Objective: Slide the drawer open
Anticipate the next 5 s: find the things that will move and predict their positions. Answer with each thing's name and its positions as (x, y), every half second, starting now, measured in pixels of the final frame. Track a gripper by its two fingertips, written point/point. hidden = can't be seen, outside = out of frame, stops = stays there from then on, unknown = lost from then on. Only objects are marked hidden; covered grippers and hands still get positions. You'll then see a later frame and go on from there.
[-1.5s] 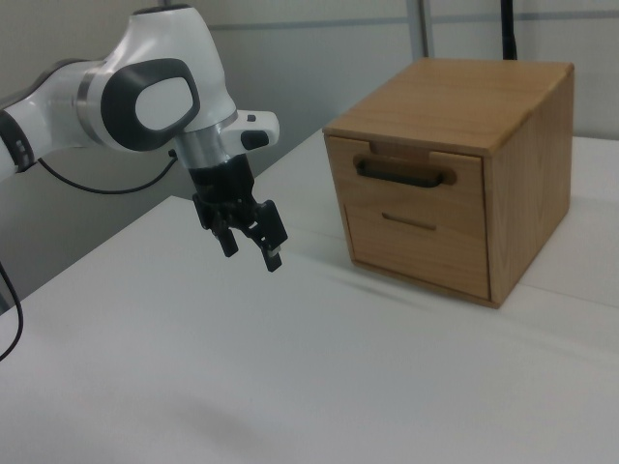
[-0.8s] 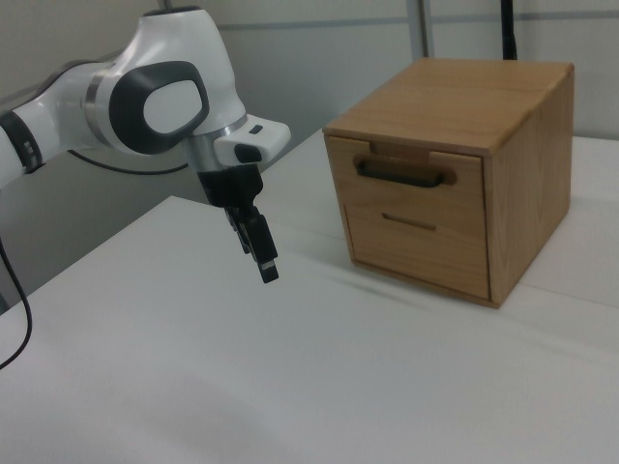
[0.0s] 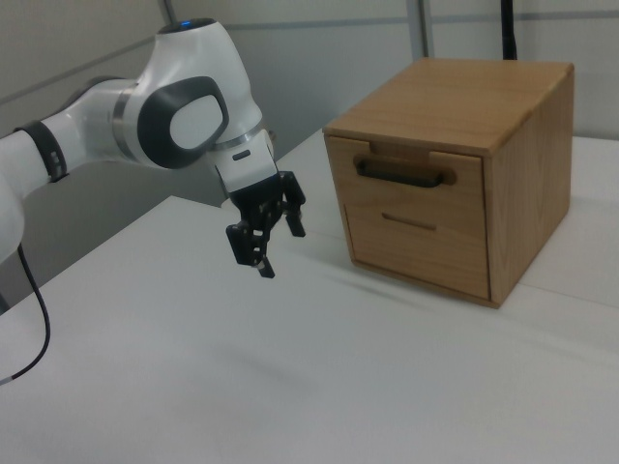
wooden drawer with black handle: (408, 179) (408, 179) (408, 179) (408, 179) (408, 180) (404, 186) (401, 192) (398, 198) (392, 204) (387, 211) (380, 218)
gripper: (272, 275)/(300, 237) (327, 240)/(351, 196) (360, 199)/(374, 150) (382, 204)/(393, 160) (392, 186)/(398, 166) (394, 183)/(396, 174) (384, 192)/(387, 183) (371, 204)/(375, 195) (357, 212)/(361, 203) (355, 229)/(359, 220) (328, 250)/(333, 241)

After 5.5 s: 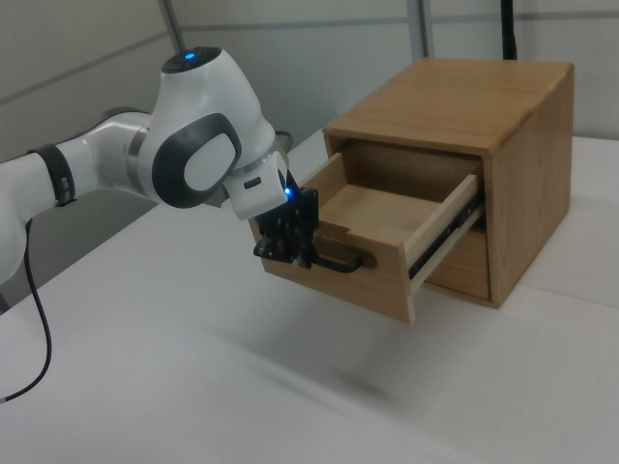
gripper: (308, 266)/(313, 258) (294, 262)/(301, 254) (282, 275)/(298, 252) (273, 285)/(269, 250) (276, 294)/(243, 273) (281, 293)/(243, 276) (286, 277)/(246, 263) (289, 275)/(249, 261) (290, 275)/(250, 260) (291, 271)/(251, 257) (292, 265)/(251, 251)

